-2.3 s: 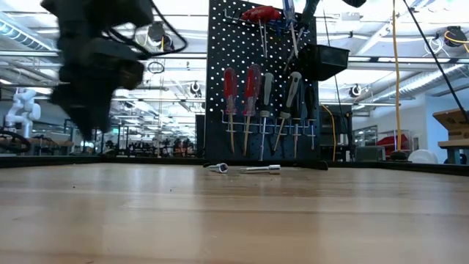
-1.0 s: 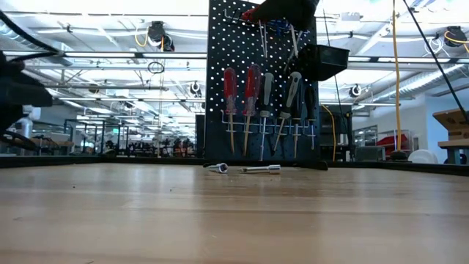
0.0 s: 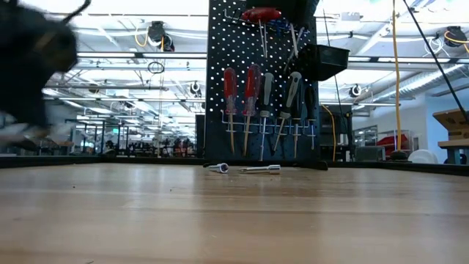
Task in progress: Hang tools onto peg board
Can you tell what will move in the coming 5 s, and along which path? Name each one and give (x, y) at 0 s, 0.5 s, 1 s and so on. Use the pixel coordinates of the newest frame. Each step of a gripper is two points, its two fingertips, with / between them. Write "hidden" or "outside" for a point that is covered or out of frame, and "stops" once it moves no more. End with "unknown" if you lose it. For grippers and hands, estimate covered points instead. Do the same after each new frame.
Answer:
robot's left gripper: (41, 140)/(44, 139) outside outside outside outside outside (238, 2)/outside (239, 6)/outside outside outside (209, 56)/(208, 37)
robot's right gripper: outside/(246, 5) outside outside outside outside outside outside (321, 21)/(322, 22) (310, 39)/(311, 40) (305, 36)/(319, 43) (311, 7)/(321, 20)

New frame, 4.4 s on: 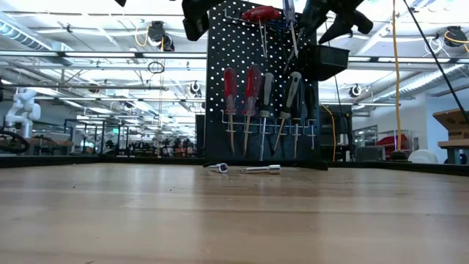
chrome socket extension: (218, 168) (218, 168) (218, 168) (218, 168) (218, 168) (201, 169) (188, 169) (187, 169) stops
robot's left gripper: outside (217, 39)/(216, 14) (212, 93)/(203, 93) (215, 151)/(203, 159) (230, 144)/(220, 155) (225, 162)/(219, 170) (213, 112)/(212, 113) (195, 116)/(197, 115) (182, 156)/(196, 152) (175, 179)/(190, 178) (176, 179)/(177, 180)
robot's right gripper: (306, 37)/(318, 43) (310, 15)/(322, 26) outside outside outside outside outside outside/(326, 5) outside/(325, 5) outside/(325, 7) outside/(323, 4)

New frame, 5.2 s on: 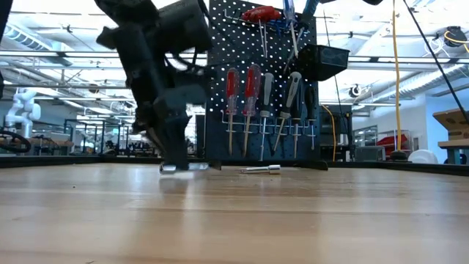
chrome socket extension: (184, 168) hidden hidden hidden hidden hidden hidden hidden hidden (410, 12) (413, 13)
robot's left gripper: (181, 168)/(182, 168) (239, 40)/(239, 40) (223, 58)/(223, 58) (220, 61)/(220, 61) (222, 59)/(222, 58) (220, 59)/(220, 59) (221, 61)/(221, 61) (221, 63)/(221, 62) (221, 63)/(221, 63) (221, 63)/(221, 63) (222, 59)/(222, 59)
robot's right gripper: outside/(321, 2) outside (383, 2)/(387, 28) outside outside outside outside outside outside (409, 11)/(410, 15) outside

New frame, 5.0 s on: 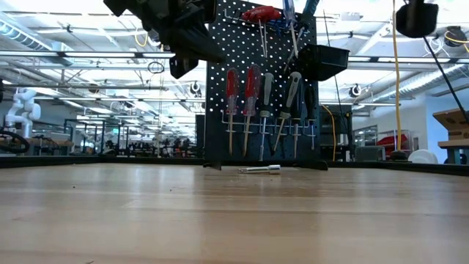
robot's left gripper: (222, 59)/(222, 59) (222, 53)/(222, 53) (233, 39)/(233, 39) (232, 30)/(232, 29) (230, 28)/(230, 27) (230, 28)/(230, 27) (219, 46)/(219, 46) (238, 83)/(237, 80) (251, 143)/(254, 147) (256, 164)/(262, 168) (248, 184)/(250, 186)
robot's right gripper: outside outside (341, 5)/(342, 7) (322, 40)/(323, 41) (317, 49)/(320, 51) (315, 44)/(324, 51) (321, 7)/(327, 18) outside (366, 18)/(370, 38) (373, 18)/(377, 38) (373, 18)/(376, 38)

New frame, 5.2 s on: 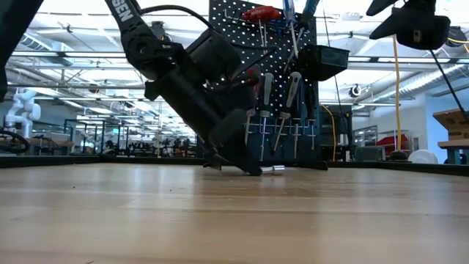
chrome socket extension: (265, 169) (270, 73) (257, 15) (258, 7) (259, 9) (257, 14) hidden hidden hidden hidden hidden
robot's left gripper: (246, 189)/(247, 189) (265, 79)/(265, 78) (255, 2)/(256, 0) (254, 6)/(254, 4) (253, 9)/(253, 7) (251, 15)/(252, 13) (244, 29)/(249, 17) (215, 27)/(220, 12) stops
robot's right gripper: (372, 16)/(375, 37) (342, 1)/(346, 23) outside outside/(283, 16) outside/(267, 25) (261, 6)/(263, 13) (264, 4)/(266, 11) outside outside (324, 26)/(327, 28) (311, 34)/(319, 40)

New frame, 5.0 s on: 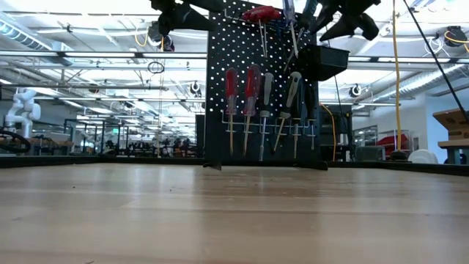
robot's left gripper: (215, 27)/(221, 10) (212, 31)/(217, 14) (154, 60)/(140, 38) (10, 91)/(8, 81) outside outside outside outside outside outside outside
robot's right gripper: (311, 34)/(319, 40) (315, 23)/(327, 33) outside/(313, 12) outside/(293, 14) (270, 13)/(278, 37) (268, 12)/(275, 37) (268, 12)/(276, 38) (266, 16)/(275, 40) outside/(264, 24) outside outside

